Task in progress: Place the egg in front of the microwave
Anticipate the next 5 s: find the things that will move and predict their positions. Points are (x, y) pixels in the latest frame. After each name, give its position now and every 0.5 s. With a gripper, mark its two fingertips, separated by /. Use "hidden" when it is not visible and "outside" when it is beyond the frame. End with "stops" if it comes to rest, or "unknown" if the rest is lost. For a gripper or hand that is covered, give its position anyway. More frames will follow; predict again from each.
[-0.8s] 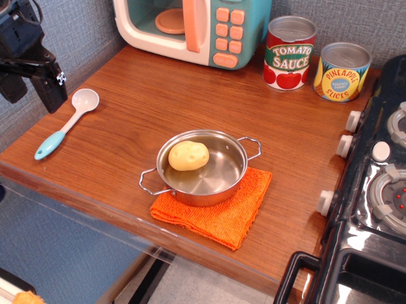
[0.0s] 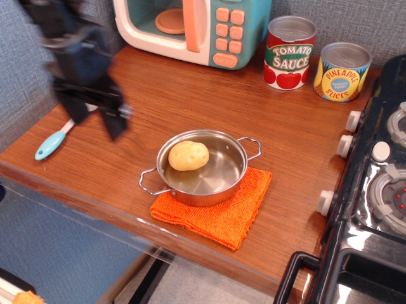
yellow toy egg: (188, 156) (189, 156) (195, 159) (206, 163) (220, 159) (220, 159) (213, 158) (216, 162) (216, 162) (205, 111) (173, 44)
steel pot with two handles: (202, 167) (202, 167) (202, 168) (203, 169) (207, 167) (209, 165) stops
black robot gripper: (81, 120)/(116, 136) (134, 141)/(168, 163) (171, 158)/(203, 183) (182, 170)/(212, 193) (192, 167)/(209, 178) (189, 152)/(201, 158) (182, 143)/(206, 157) (194, 155)/(228, 180) (203, 158)/(232, 181) (194, 107)/(224, 126) (162, 47)/(193, 58)

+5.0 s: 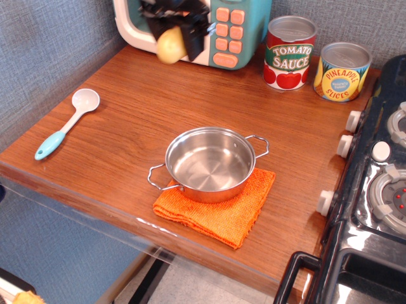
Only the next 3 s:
yellow toy egg: (173, 44) (158, 69) (158, 85) (162, 87) (165, 87) (165, 88) (151, 89)
black robot gripper: (162, 47)/(193, 58) (147, 72)/(176, 80) (146, 89)/(173, 97) (144, 70)/(176, 79) (133, 56)/(168, 66) (104, 55)/(142, 67) (89, 71)/(127, 85)

